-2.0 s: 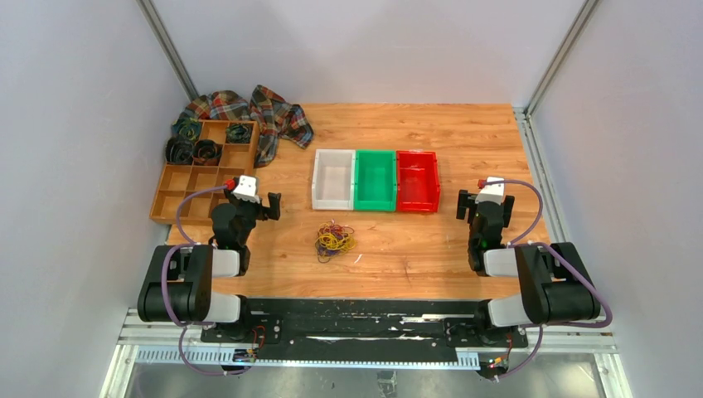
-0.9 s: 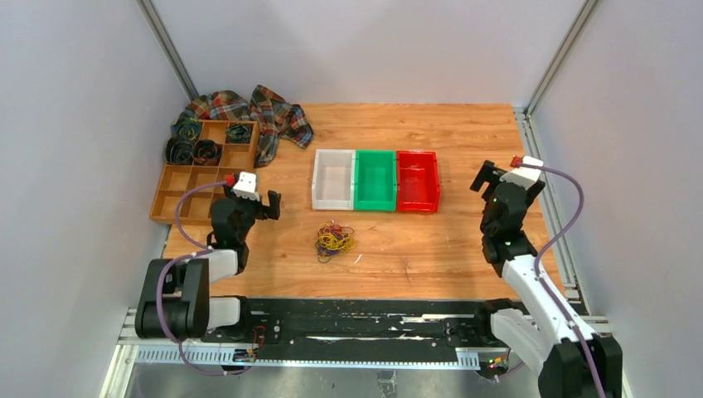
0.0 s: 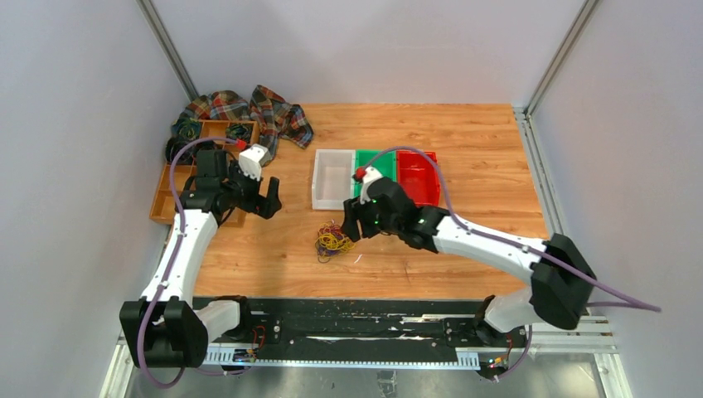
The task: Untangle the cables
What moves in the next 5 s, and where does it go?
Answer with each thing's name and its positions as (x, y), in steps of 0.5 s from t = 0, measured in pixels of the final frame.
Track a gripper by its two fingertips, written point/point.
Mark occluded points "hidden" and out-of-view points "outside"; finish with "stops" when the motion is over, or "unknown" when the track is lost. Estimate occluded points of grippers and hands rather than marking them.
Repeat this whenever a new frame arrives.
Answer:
tangled multicolour cable bundle: (334, 240) (333, 241) (333, 241) (331, 241) (321, 243) (314, 241) (319, 231) (316, 237) (314, 237) (312, 228) (308, 224)
long yellow cable: (334, 239) (332, 239) (332, 238) (331, 235) (318, 236) (314, 233) (316, 225) (314, 228) (310, 223) (305, 213) (302, 208)
thin yellow cable: (336, 240) (335, 241) (335, 240) (333, 240) (321, 242) (315, 238) (319, 230) (316, 235) (315, 235) (312, 226) (308, 222)
robot's left gripper: (255, 193)/(281, 205) (261, 205)/(285, 217) (262, 206)/(285, 218) (268, 201)/(290, 216) (288, 202)/(302, 219) (302, 221)/(311, 234) (307, 212)/(313, 222) (317, 209)/(320, 217) (319, 215)/(319, 215) (313, 191)/(313, 191) (307, 181)/(307, 181)
robot's right gripper: (342, 228)/(358, 220) (329, 241)/(335, 237) (330, 236)/(330, 235) (324, 220)/(324, 219) (312, 206)/(313, 206) (308, 199)/(308, 199) (306, 194)/(306, 194) (307, 191)/(307, 190) (311, 190)/(314, 187) (328, 203)/(342, 191) (305, 205)/(315, 191)

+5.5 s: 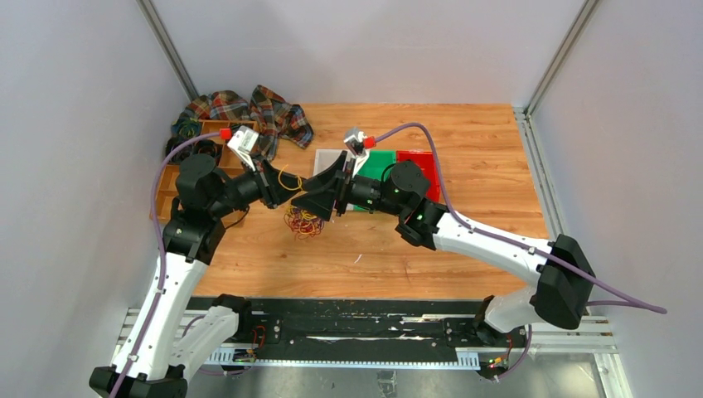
tangled multicolour cable bundle: (304, 219) (303, 223) (302, 227) (322, 256) (292, 203) (338, 267) (299, 231) (326, 234) (303, 231) (317, 246) (321, 249)
long yellow cable: (299, 202) (298, 204) (297, 205) (308, 215) (291, 190) (314, 227) (296, 211) (308, 211) (302, 204) (306, 205) (304, 196)
thin yellow cable: (304, 218) (303, 221) (302, 225) (323, 248) (293, 201) (336, 265) (299, 229) (325, 233) (306, 229) (322, 245) (327, 248)
robot's left gripper: (308, 182)/(308, 182) (307, 181)/(307, 181) (306, 181)/(306, 181) (300, 173)/(300, 173) (301, 177)/(301, 177) (309, 187)/(309, 188) (312, 191)/(312, 191) (312, 188)/(312, 188) (311, 172)/(311, 172) (312, 161)/(312, 161) (298, 115)/(298, 115)
robot's right gripper: (291, 200)/(297, 186) (289, 202)/(292, 189) (284, 203)/(283, 196) (310, 210)/(308, 206) (317, 198)/(317, 191) (312, 208)/(325, 194) (302, 197)/(316, 182) (297, 197)/(312, 184) (301, 206)/(318, 196) (306, 208)/(324, 200) (311, 205)/(329, 198)

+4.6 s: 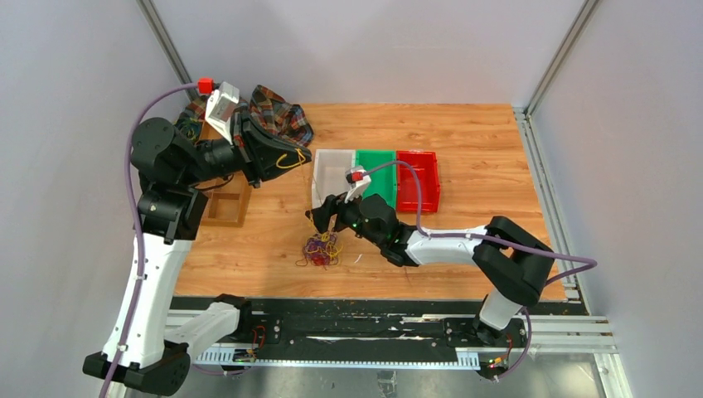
long yellow cable: (308, 206) (303, 194) (300, 195) (292, 202) (286, 211) (286, 215) (288, 215) (289, 214) (291, 214) (305, 209) (310, 211)
robot's left gripper: (310, 155)/(310, 155) (295, 105)/(295, 105) (291, 128)/(291, 128) (290, 142)/(290, 142) (285, 155)/(285, 155) (281, 159)/(281, 159) (274, 161)/(274, 161) (279, 165)/(279, 165) (280, 164)/(280, 164) (274, 169)/(288, 176) (290, 182)/(305, 196)
robot's right gripper: (308, 212)/(326, 204) (313, 204)/(331, 197) (322, 209)/(338, 197) (301, 192)/(314, 174) (282, 183)/(293, 165) (275, 170)/(275, 169) (314, 157)/(314, 157) (301, 190)/(311, 171) (285, 176)/(298, 164) (307, 158)/(308, 158) (306, 171)/(307, 170)

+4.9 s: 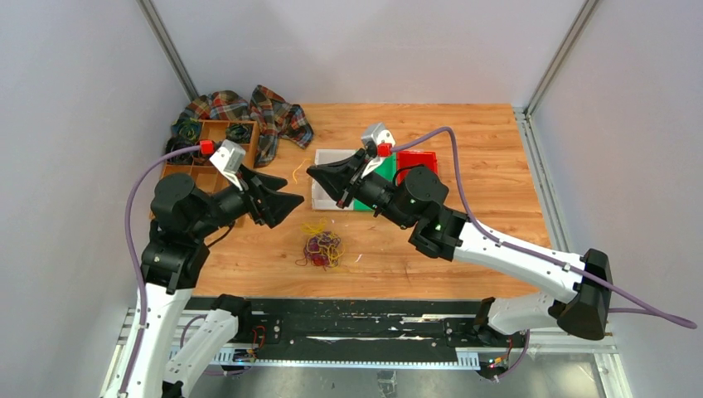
long yellow cable: (311, 210) (304, 218) (310, 209) (316, 207) (321, 196) (320, 184) (317, 170) (311, 142) (283, 104) (194, 54) (168, 53)
thin yellow cable: (327, 248) (327, 248) (327, 246) (327, 241) (328, 237) (338, 226) (350, 209) (346, 208) (344, 222) (351, 232) (354, 220)
robot's left gripper: (288, 182)/(304, 195) (309, 196)/(317, 209) (316, 175)/(316, 175) (314, 154)/(314, 154) (315, 152)/(315, 152) (314, 146)/(314, 146) (304, 136)/(304, 136) (289, 118)/(289, 118) (226, 49)/(226, 49) (143, 3)/(143, 3) outside
robot's right gripper: (307, 170)/(307, 169) (295, 162)/(296, 162) (305, 151)/(306, 150) (319, 178)/(335, 156) (290, 172)/(301, 155) (301, 189)/(309, 181) (319, 208)/(324, 205) (333, 214)/(334, 214) (355, 219)/(356, 219) (370, 224)/(370, 224) (376, 219)/(376, 219)

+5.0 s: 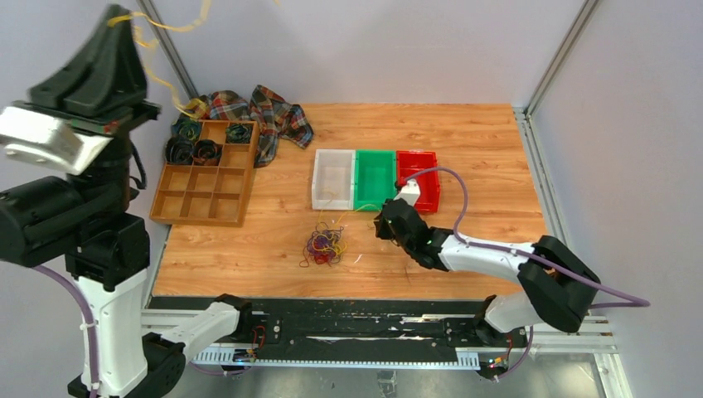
long yellow cable: (167, 53) (240, 91) (287, 120) (291, 136) (295, 152) (298, 163) (298, 165) (298, 166) (298, 167) (300, 170) (308, 190)
thin yellow cable: (354, 220) (373, 163) (389, 131) (401, 141) (413, 151) (420, 159) (420, 167) (415, 173) (413, 179) (414, 185) (414, 186)
robot's left gripper: (130, 1)/(130, 1) (244, 70)/(244, 70) (255, 92)/(255, 92) (275, 116)/(275, 116) (283, 130)/(283, 130) (283, 135)/(283, 135) (283, 136)/(283, 136) (283, 138)/(283, 138) (282, 139)/(282, 139) (282, 140)/(282, 140) (295, 159)/(295, 159)
robot's right gripper: (376, 218)/(376, 218) (357, 123)/(357, 123) (400, 90)/(401, 90) (431, 88)/(432, 88) (448, 101)/(449, 101) (442, 119)/(443, 119) (439, 131)/(440, 131) (417, 172)/(418, 173) (414, 167)/(430, 167) (413, 164)/(431, 165) (391, 147)/(414, 143)

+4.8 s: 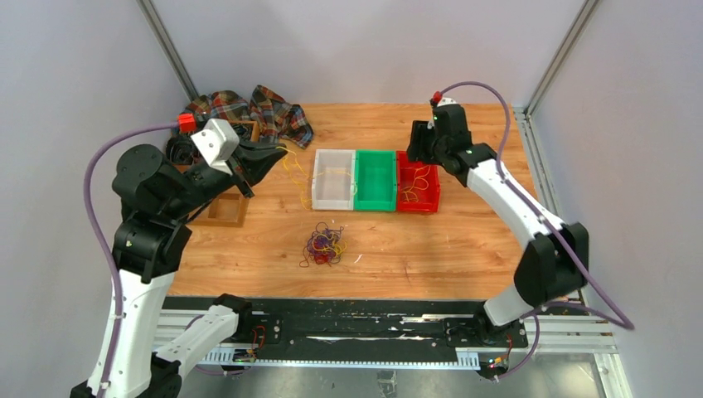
long yellow cable: (303, 173) (314, 215) (312, 231) (310, 239) (308, 239) (309, 232) (337, 210) (391, 188) (416, 189) stops
robot's left gripper: (288, 147)/(288, 147) (298, 183)/(298, 183) (294, 212)/(294, 212) (293, 219)/(293, 219) (293, 214)/(293, 214) (295, 209)/(295, 209) (288, 188)/(299, 206) (267, 167)/(294, 192) (262, 165)/(291, 188) (261, 163)/(289, 188) (267, 173)/(293, 197)
robot's right gripper: (407, 152)/(425, 153) (342, 174)/(360, 156) (317, 203)/(328, 185) (308, 218)/(314, 200) (300, 234)/(305, 211) (278, 229)/(292, 201) (294, 203)/(294, 202) (386, 147)/(387, 147) (418, 162)/(419, 162) (412, 161)/(427, 161) (382, 168)/(408, 164)

